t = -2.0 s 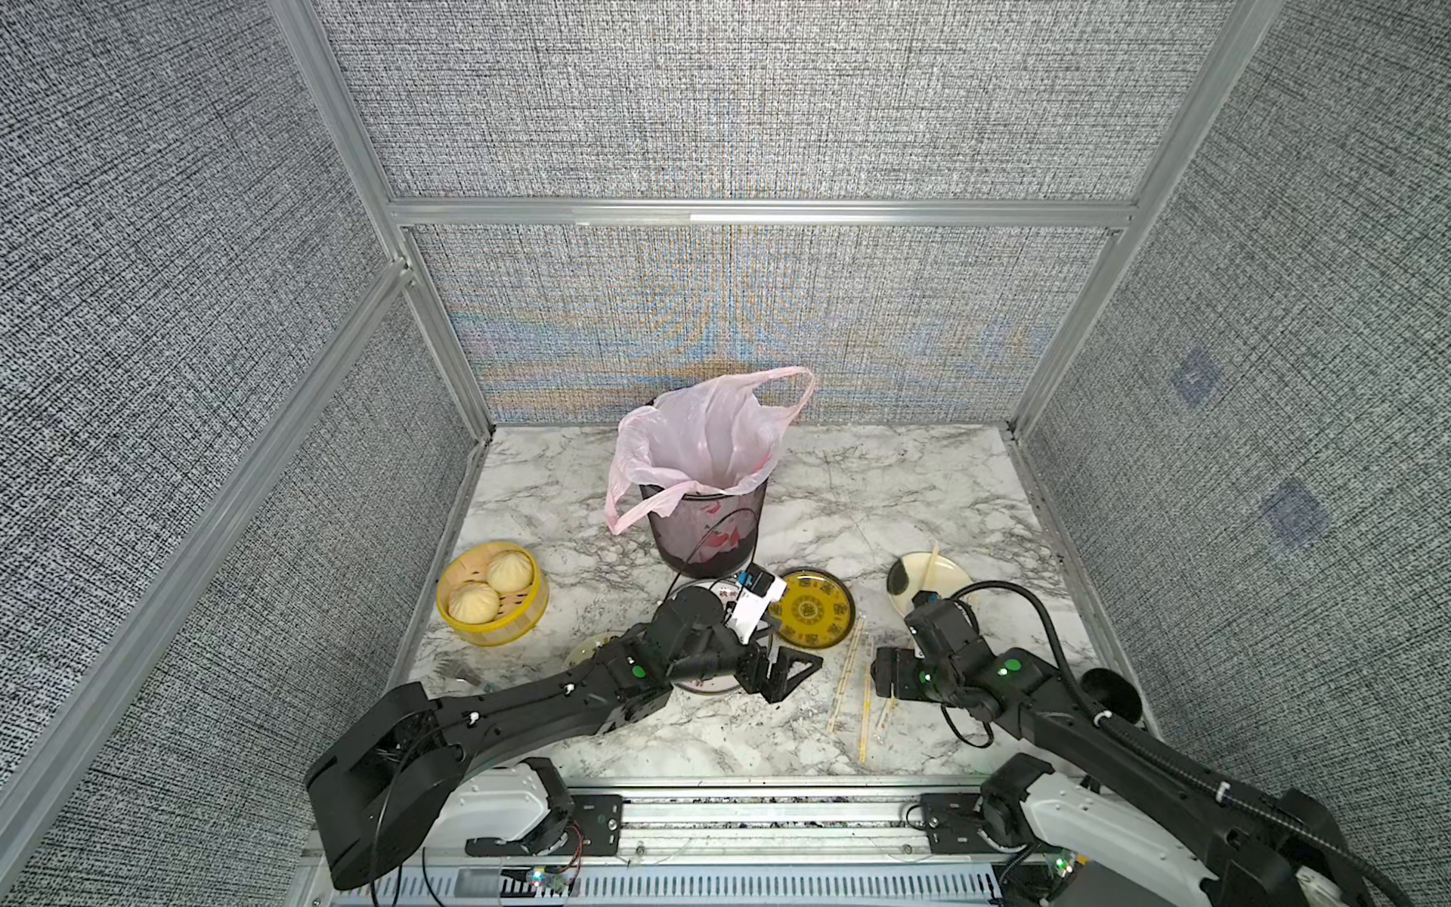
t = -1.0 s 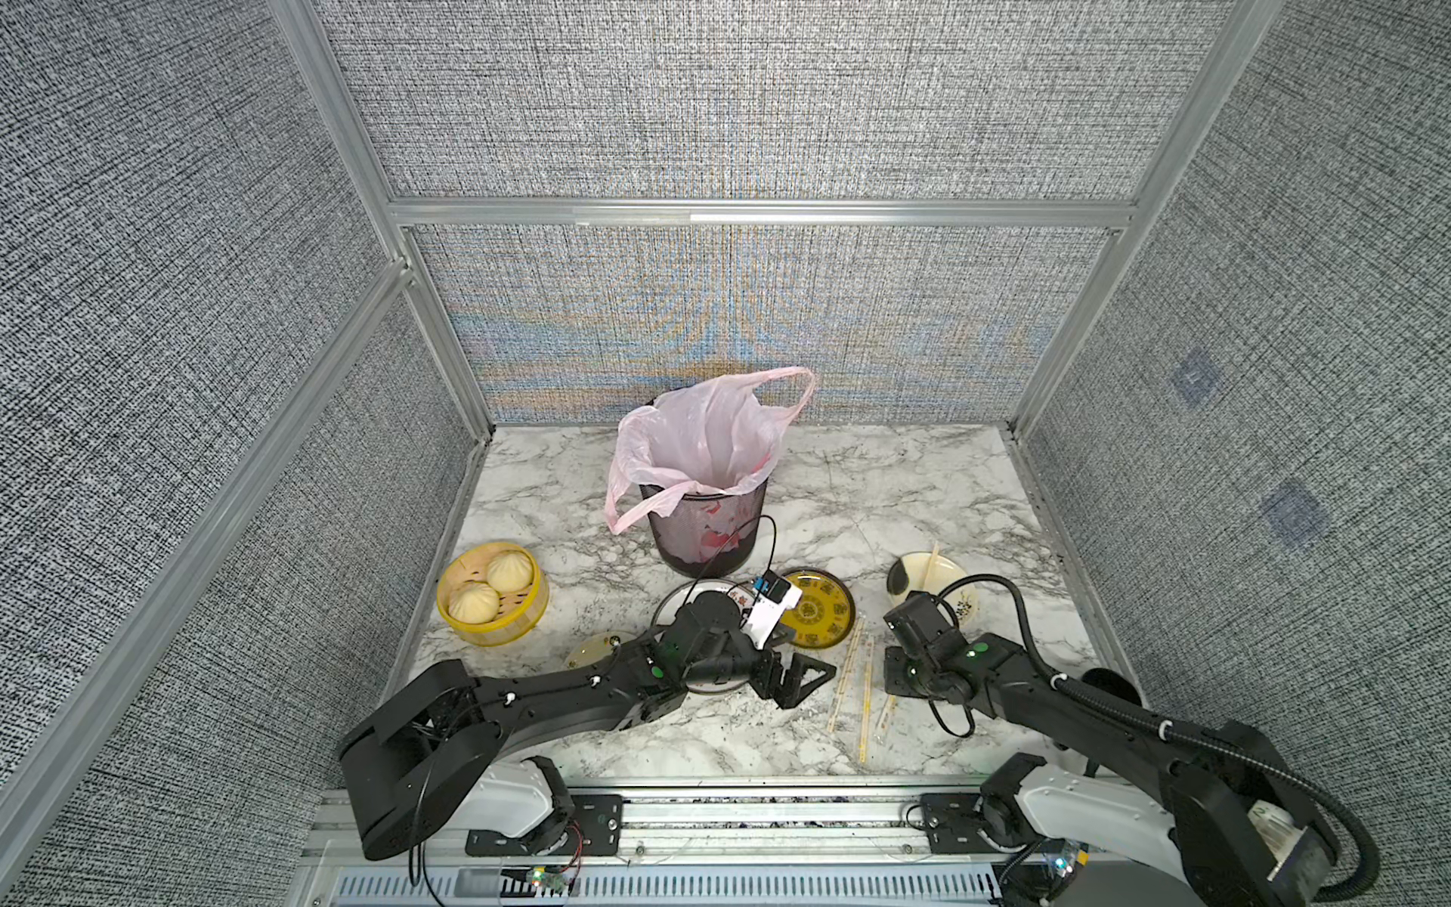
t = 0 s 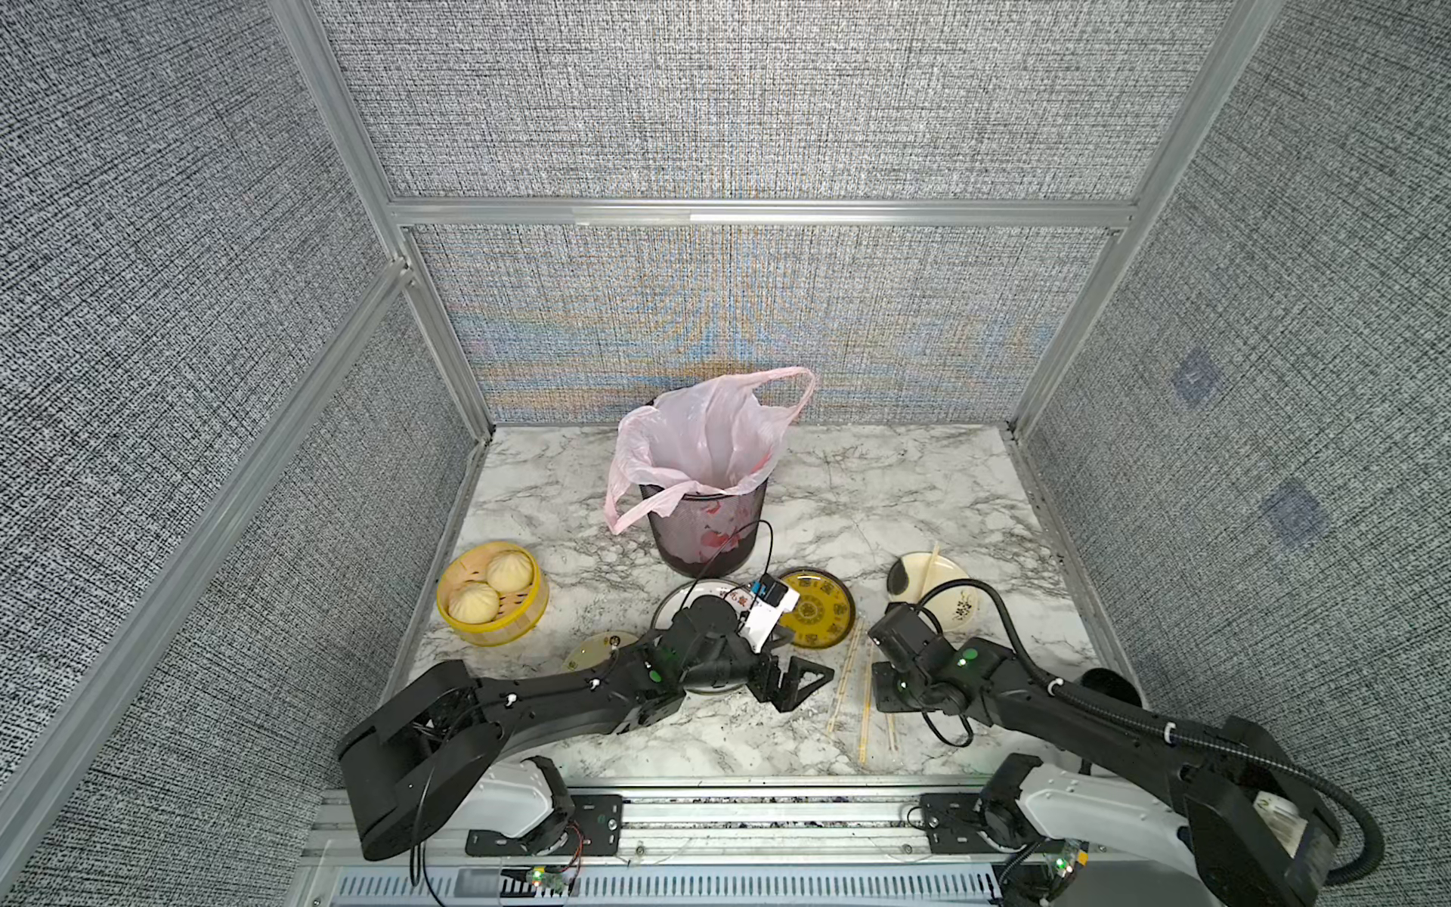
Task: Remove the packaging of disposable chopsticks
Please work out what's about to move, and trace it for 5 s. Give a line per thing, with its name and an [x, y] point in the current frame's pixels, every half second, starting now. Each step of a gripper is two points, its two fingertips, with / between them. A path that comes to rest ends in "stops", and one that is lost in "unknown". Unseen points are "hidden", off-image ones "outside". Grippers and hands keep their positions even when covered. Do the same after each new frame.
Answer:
pair of wooden chopsticks: [886, 692] [886, 692] [885, 687] [875, 666] [853, 626] [828, 604] [813, 596] stops
clear plastic chopstick wrapper: [886, 692] [886, 692] [885, 687] [875, 666] [853, 626] [828, 604] [813, 595] stops
robot's left gripper: [795, 638]/[831, 675] [796, 639]/[832, 676] [796, 640]/[832, 677] [798, 639]/[835, 675] [801, 601]/[844, 632] [779, 550]/[819, 568] [812, 556]/[819, 561] [834, 555]/[836, 557] [835, 575]/[837, 577] [834, 573]/[840, 586] [835, 544]/[845, 566]
robot's right gripper: [882, 689]/[893, 689] [881, 698]/[899, 697] [882, 691]/[883, 691] [886, 680]/[888, 680] [863, 634]/[865, 634] [813, 606]/[814, 605] [811, 603]/[812, 602] [800, 619]/[827, 586] [802, 632]/[804, 627] stops

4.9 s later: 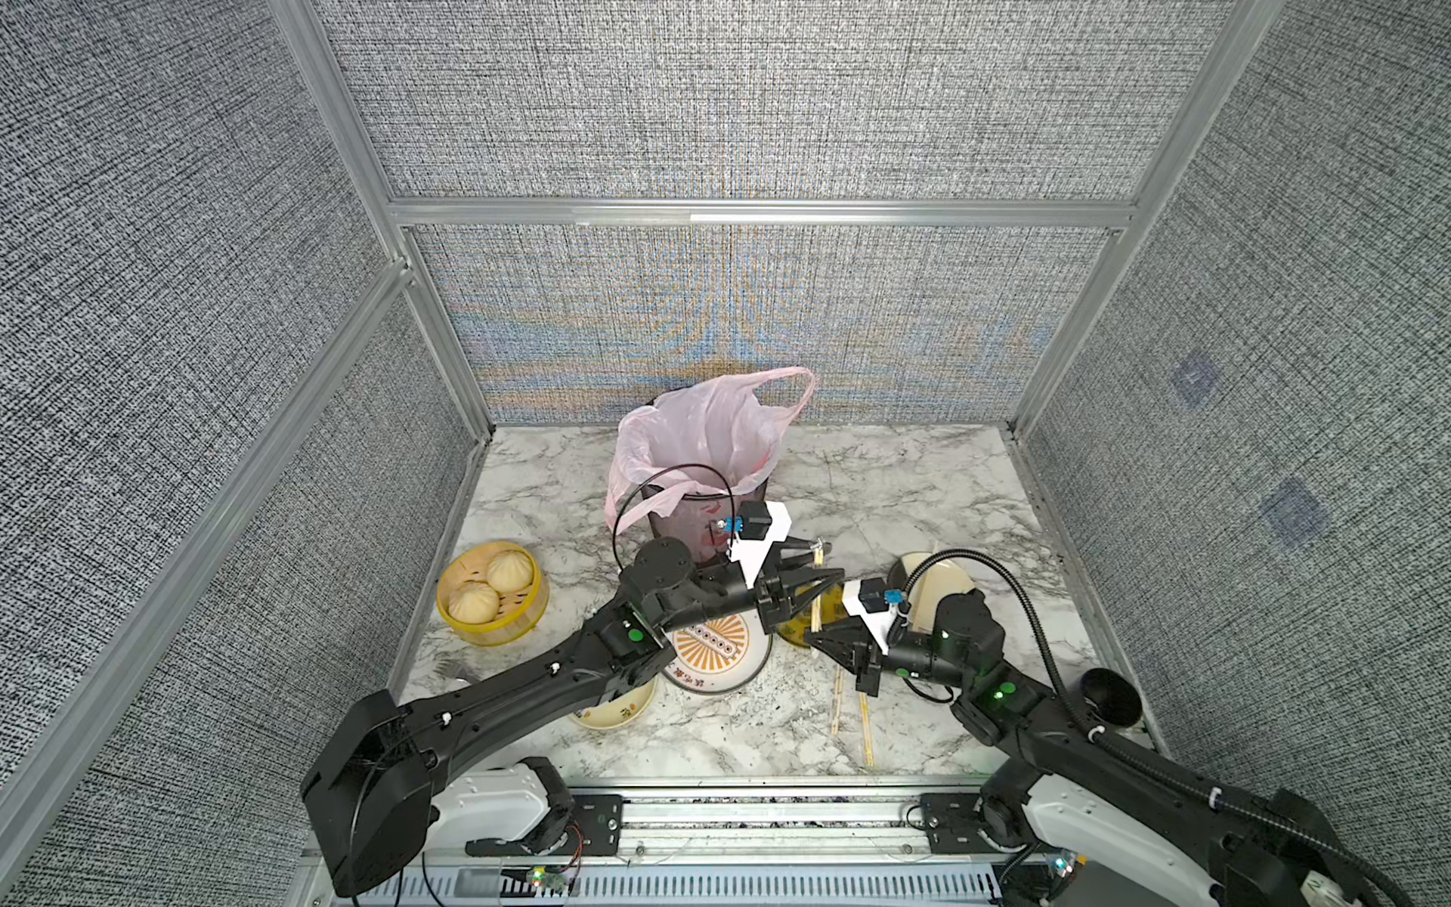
robot's left gripper: [831, 548]/[843, 572] [847, 546]/[851, 554] [851, 556]/[852, 558] [856, 564]/[857, 567] [858, 568]/[859, 570] [858, 573]/[859, 575] [851, 569]/[854, 575] [846, 585]/[850, 594] [850, 601]/[851, 606] [848, 561]/[859, 593] [857, 568]/[858, 572]

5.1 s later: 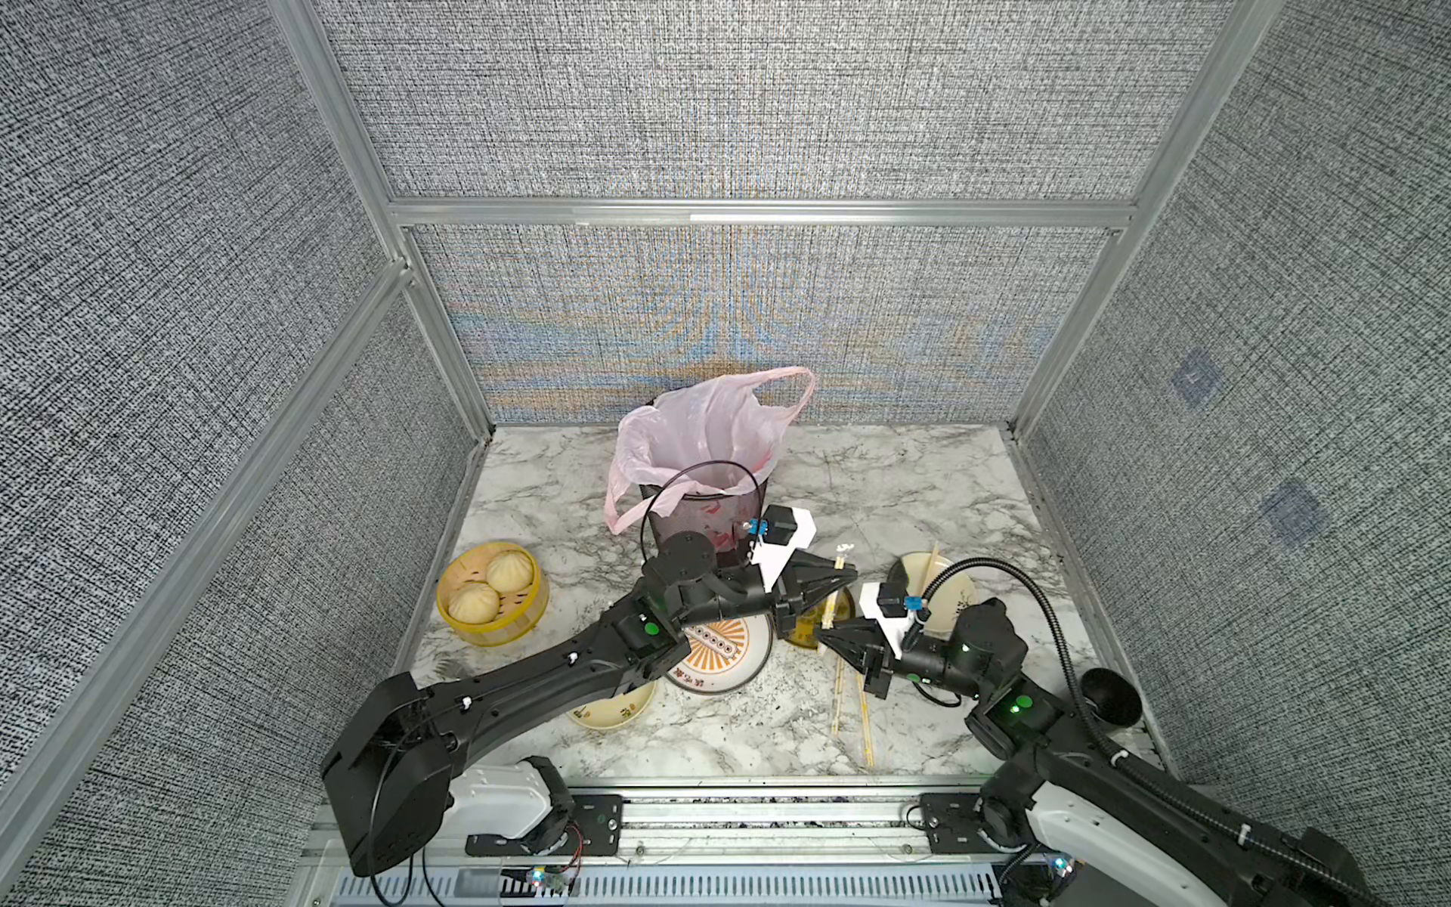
clear plastic chopstick wrapper: [832, 594] [829, 597] [830, 597] [834, 599] [834, 599] [833, 600] [830, 605] [827, 615] [825, 631] [824, 636] [816, 647]
robot's left gripper: [855, 572]/[856, 575] [848, 580]/[849, 583] [843, 605]/[844, 608] [843, 603]/[850, 627] [846, 569]/[856, 593] [849, 591]/[850, 594] [842, 610]/[844, 613] [840, 622]/[841, 625] [836, 634]/[837, 637] [837, 633]/[838, 638] [827, 649]/[829, 656]
robot's right gripper: [813, 629]/[814, 627] [814, 636]/[815, 634] [815, 626]/[816, 624] [817, 621]/[818, 619] [817, 624]/[817, 622] [817, 629]/[818, 627] [816, 627]/[817, 625] [822, 634]/[843, 580] [820, 607]/[823, 591] [824, 607]/[825, 605] [847, 578]/[847, 576]

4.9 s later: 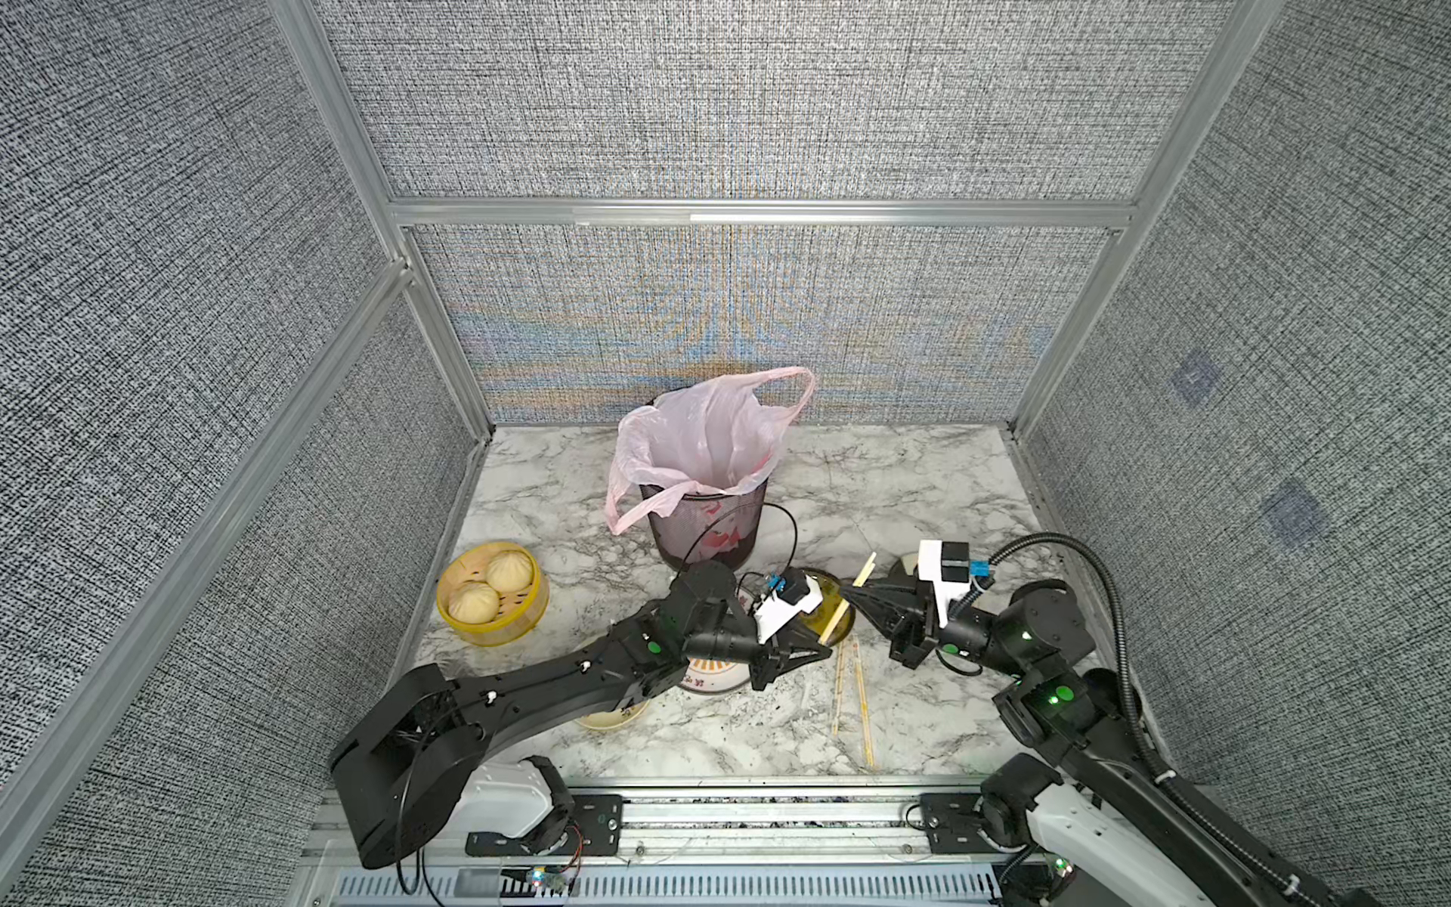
pair of wooden chopsticks: [848, 599] [880, 583] [865, 588] [857, 592] [855, 592] [852, 587] [847, 578] [825, 568] [817, 588] [816, 611] [816, 612]
robot's left gripper: [829, 647]/[830, 654] [812, 636]/[813, 638] [774, 479]/[777, 481] [741, 367]/[744, 368] [721, 404]/[723, 405] [686, 393]/[733, 407] [662, 415]/[714, 427] [673, 492]/[723, 511] [737, 556]/[775, 585] [777, 587]/[811, 615] [786, 592]/[821, 621]
robot's right gripper: [841, 585]/[841, 583] [876, 566]/[877, 564] [850, 572]/[851, 571] [853, 574]/[854, 573] [848, 575]/[849, 573] [848, 575]/[849, 573] [845, 567]/[846, 565] [821, 539]/[822, 539] [809, 564]/[810, 564] [807, 583]/[809, 583] [809, 586]/[810, 586]

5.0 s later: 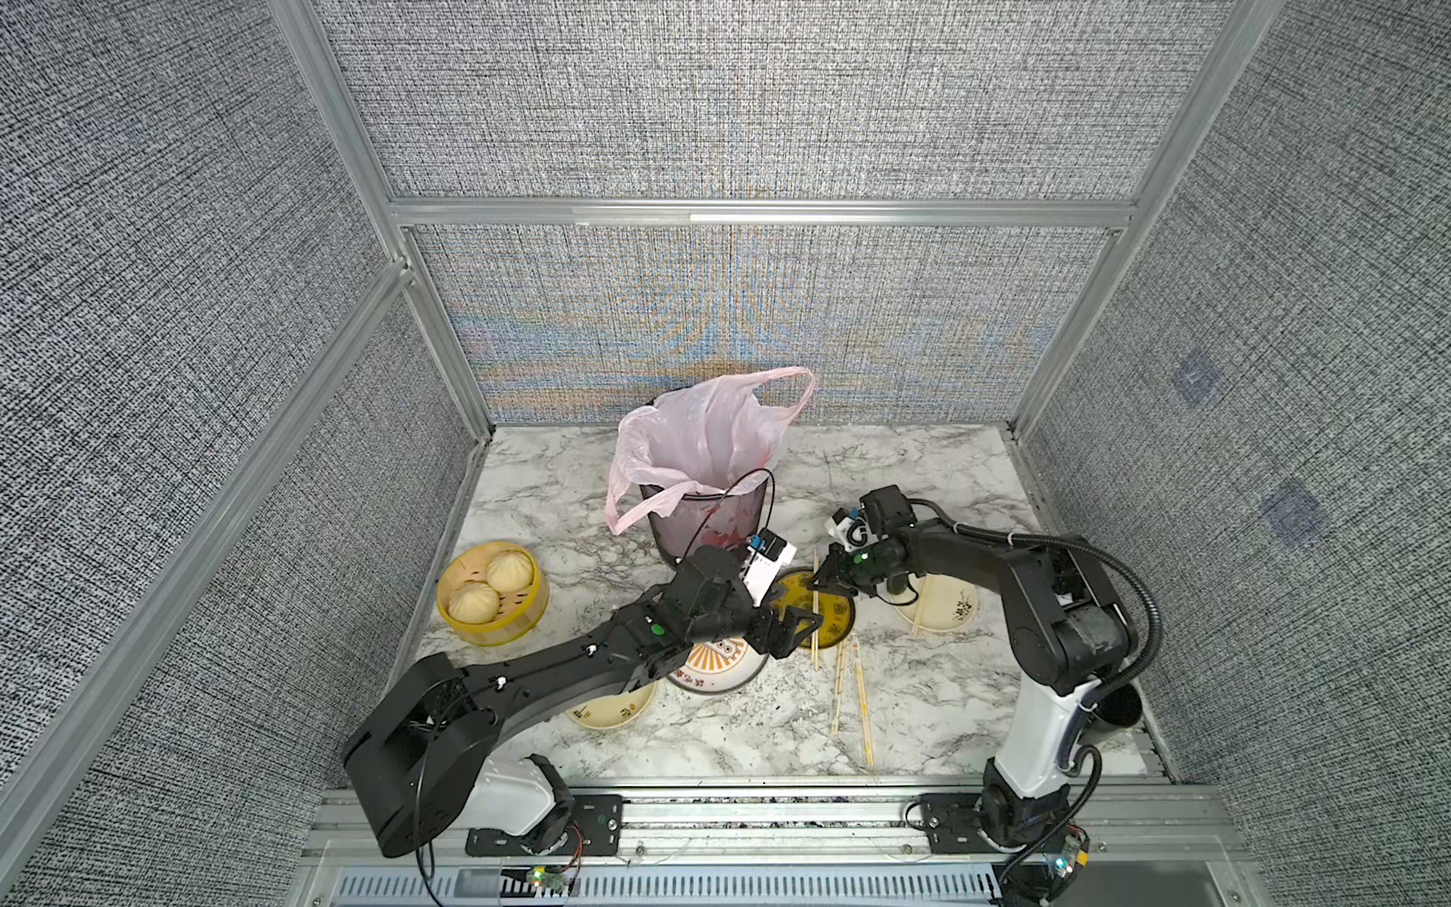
robot's right gripper: [809, 586]/[810, 586] [807, 584]/[814, 587] [805, 588]/[809, 589] [803, 587]/[811, 589] [817, 605]/[827, 607] [827, 670]/[827, 670] [821, 688]/[821, 688] [812, 683]/[812, 683] [811, 676]/[811, 676] stops

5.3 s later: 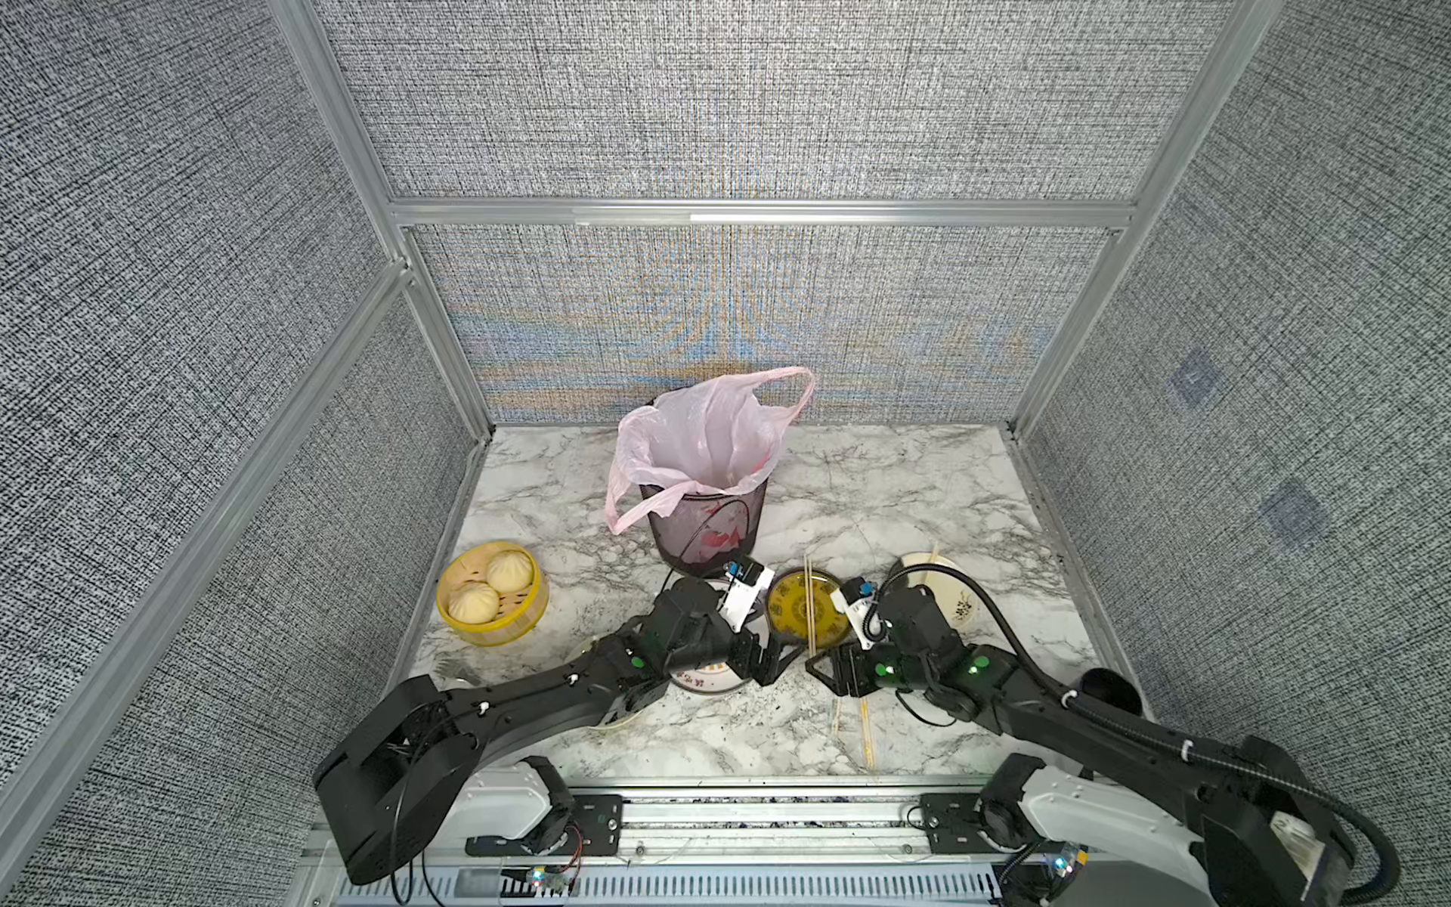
wrapped pair of wooden chopsticks: [864, 703] [864, 703] [864, 703] [866, 703] [877, 698] [880, 692] [880, 692] [879, 688] [881, 678] [864, 644] [841, 614]
robot's left gripper: [766, 612]/[806, 645] [776, 640]/[812, 677] [777, 652]/[815, 690] [785, 656]/[823, 694] [785, 654]/[823, 692] [777, 656]/[816, 695] [775, 658]/[812, 698] [773, 656]/[811, 696] [783, 651]/[822, 691] [802, 627]/[838, 665] [786, 589]/[823, 631]
robot's right gripper: [806, 666]/[831, 658] [843, 676]/[895, 671] [853, 692]/[889, 687] [861, 691]/[876, 689] [871, 673]/[874, 673] [865, 675]/[880, 674] [866, 687]/[887, 685] [872, 681]/[874, 681] [880, 673]/[882, 673] [871, 647]/[873, 647] [820, 618]/[821, 617]

